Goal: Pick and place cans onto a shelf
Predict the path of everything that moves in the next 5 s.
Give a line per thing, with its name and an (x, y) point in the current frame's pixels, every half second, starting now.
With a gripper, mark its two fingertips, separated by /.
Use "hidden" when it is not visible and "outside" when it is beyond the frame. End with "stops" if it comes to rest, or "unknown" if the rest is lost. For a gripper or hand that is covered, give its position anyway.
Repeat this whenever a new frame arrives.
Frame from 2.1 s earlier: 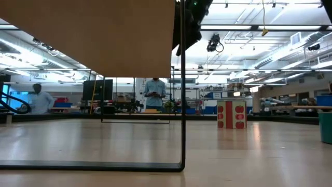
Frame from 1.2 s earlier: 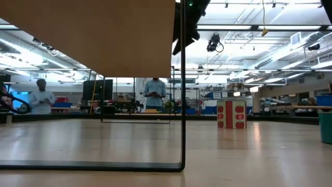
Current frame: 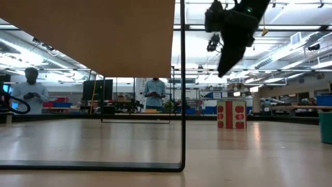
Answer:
red and cream tomato can: (232, 114) (232, 114) (232, 114) (232, 114) (231, 112) (219, 94) (189, 57) (165, 29) hidden hidden hidden
robot's right gripper: (218, 71)/(220, 76) (225, 89)/(223, 91) (226, 99)/(223, 100) (232, 110)/(228, 109) (231, 114)/(226, 112) (222, 92)/(219, 93) (194, 36)/(195, 46) (157, 21)/(161, 34) (144, 30)/(150, 40) (143, 39)/(149, 47) (144, 41)/(150, 49)

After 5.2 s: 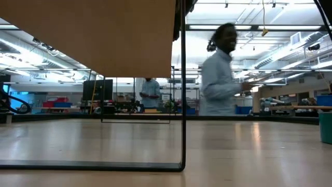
robot's right gripper: (144, 43)/(151, 52) (140, 32)/(148, 43) (144, 8)/(151, 24) (169, 3)/(168, 23) (162, 32)/(165, 48) (154, 38)/(159, 52) outside/(178, 16) outside outside outside outside

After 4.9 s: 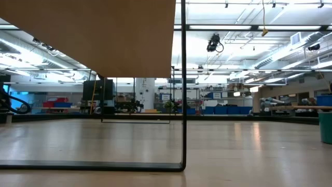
robot's right gripper: outside outside outside outside (326, 52)/(283, 72) (217, 20)/(215, 37) outside/(186, 9) outside/(164, 14) (148, 7)/(156, 24) (142, 24)/(151, 38) (141, 26)/(151, 42)

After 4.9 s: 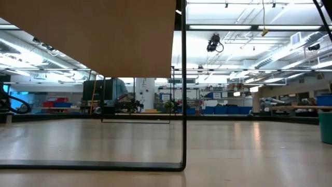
robot's left gripper: (89, 3)/outside (89, 3)/outside (89, 3)/outside (88, 4)/outside (88, 4)/outside (88, 4)/outside (88, 4)/outside (87, 3)/outside outside outside outside
robot's right gripper: (141, 26)/(151, 42) (142, 22)/(152, 39) (143, 12)/(152, 30) outside/(167, 14) (163, 24)/(168, 37) (152, 27)/(160, 40) (141, 5)/(150, 25) (141, 16)/(150, 32) (198, 2)/(199, 23) (254, 2)/(245, 19) (316, 31)/(286, 52)

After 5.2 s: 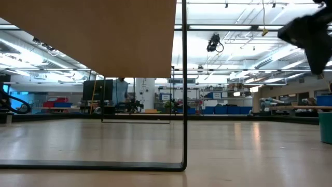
short teal can: (330, 128) (330, 128) (329, 128) (325, 124) (281, 85) (220, 30) (196, 8) hidden hidden hidden hidden
robot's right gripper: outside/(314, 70) outside/(307, 96) outside/(318, 117) outside/(316, 123) (308, 85)/(271, 91) (226, 22)/(216, 41) outside/(187, 16) outside/(160, 3) outside/(145, 14) outside/(145, 12) outside/(150, 20)

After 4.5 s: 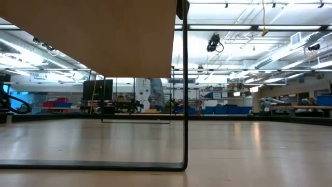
robot's right gripper: outside/(145, 12) outside/(150, 20) (144, 5)/(148, 26) outside/(144, 21) (145, 4)/(148, 26) (146, 4)/(149, 28) outside/(148, 26) (175, 2)/(171, 24) (178, 18)/(176, 34) (168, 25)/(170, 40) (166, 16)/(166, 36)

